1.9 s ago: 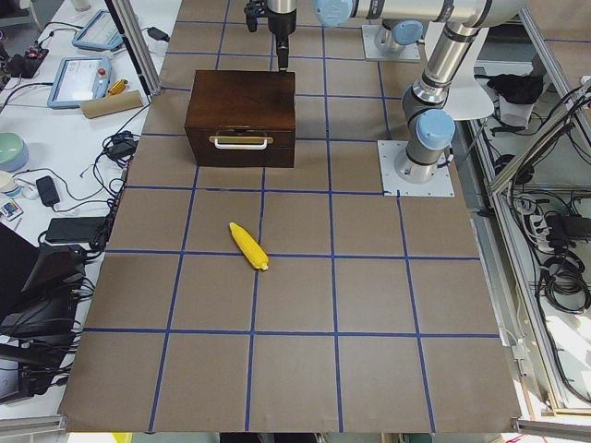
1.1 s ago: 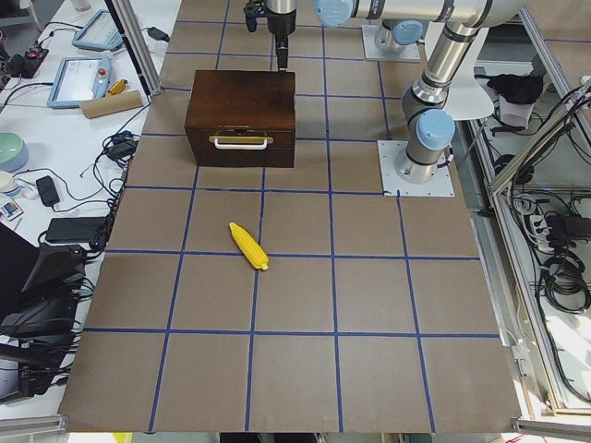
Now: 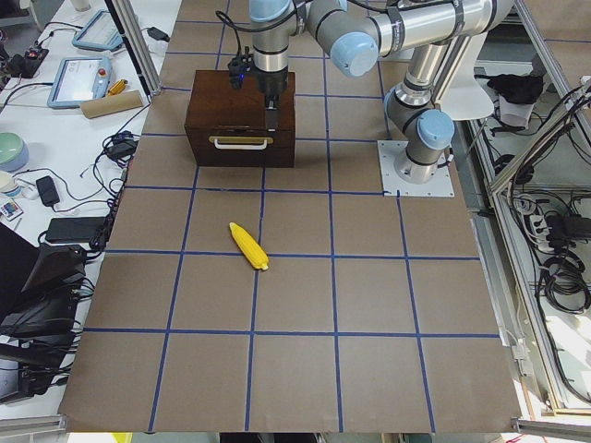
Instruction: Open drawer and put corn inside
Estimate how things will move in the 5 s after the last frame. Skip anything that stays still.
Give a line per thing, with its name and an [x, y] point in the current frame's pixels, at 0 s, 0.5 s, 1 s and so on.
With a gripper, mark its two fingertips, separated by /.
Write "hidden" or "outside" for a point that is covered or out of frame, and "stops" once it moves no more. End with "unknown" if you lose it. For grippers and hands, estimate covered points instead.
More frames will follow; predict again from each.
robot's left gripper: [271, 137]/[273, 115] [253, 167]/[258, 144] [239, 190]/[244, 166] [240, 180]/[242, 155] [243, 170]/[245, 145] [243, 166]/[245, 141] [242, 168]/[244, 143] [242, 172]/[244, 147] [242, 173]/[244, 149] [241, 177]/[243, 152] [241, 181]/[243, 157]

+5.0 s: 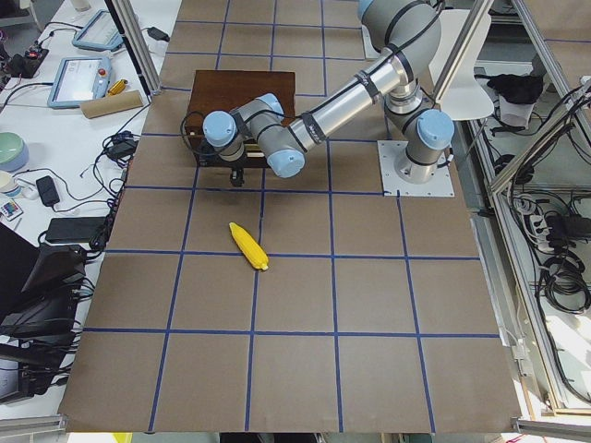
wooden drawer with white handle: [240, 141] [240, 145] [240, 149] [240, 153] [240, 156] stops
robot's left gripper: [241, 181]/[243, 156] [243, 187]/[244, 162] [244, 192]/[244, 167] [245, 198]/[245, 172] [246, 203]/[245, 177] [247, 208]/[246, 182] [248, 210]/[246, 184] [244, 204]/[243, 177] [244, 218]/[246, 191] [241, 238]/[248, 212] [243, 250]/[249, 225]

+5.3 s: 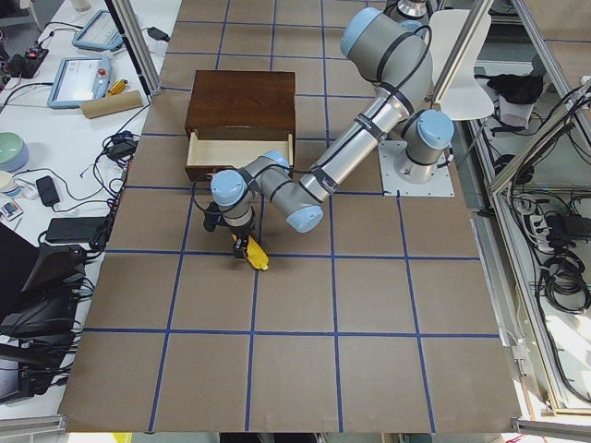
yellow corn cob: [248, 246] [247, 246] [246, 247] [246, 247] [244, 243] [243, 237] [241, 230] [238, 205] [235, 167] [233, 139] [235, 135]
robot's left gripper: [246, 255]/[252, 230] [250, 261]/[256, 237] [250, 264]/[255, 239] [251, 261]/[255, 243] [253, 254]/[254, 252] [253, 253]/[254, 252] [250, 247]/[250, 246] [254, 219]/[254, 217] [250, 181]/[250, 180] [244, 149]/[244, 148] [243, 146]/[244, 142]

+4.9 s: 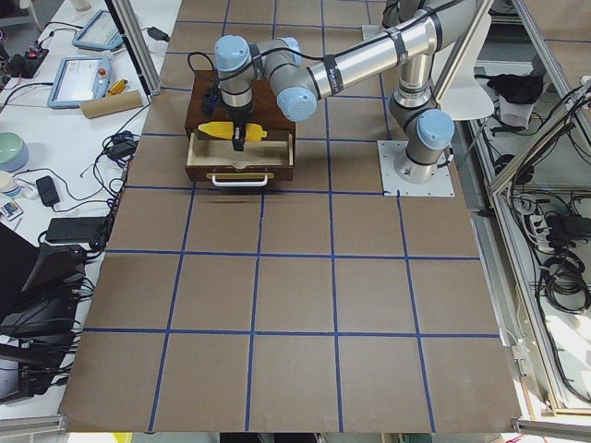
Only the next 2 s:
yellow corn cob: [233, 131] [241, 145] [249, 158] stops
robot's left gripper: [243, 145]/[244, 143] [242, 151]/[246, 134] [243, 149]/[248, 127] [252, 113]/[255, 92] [261, 76]/[267, 58]

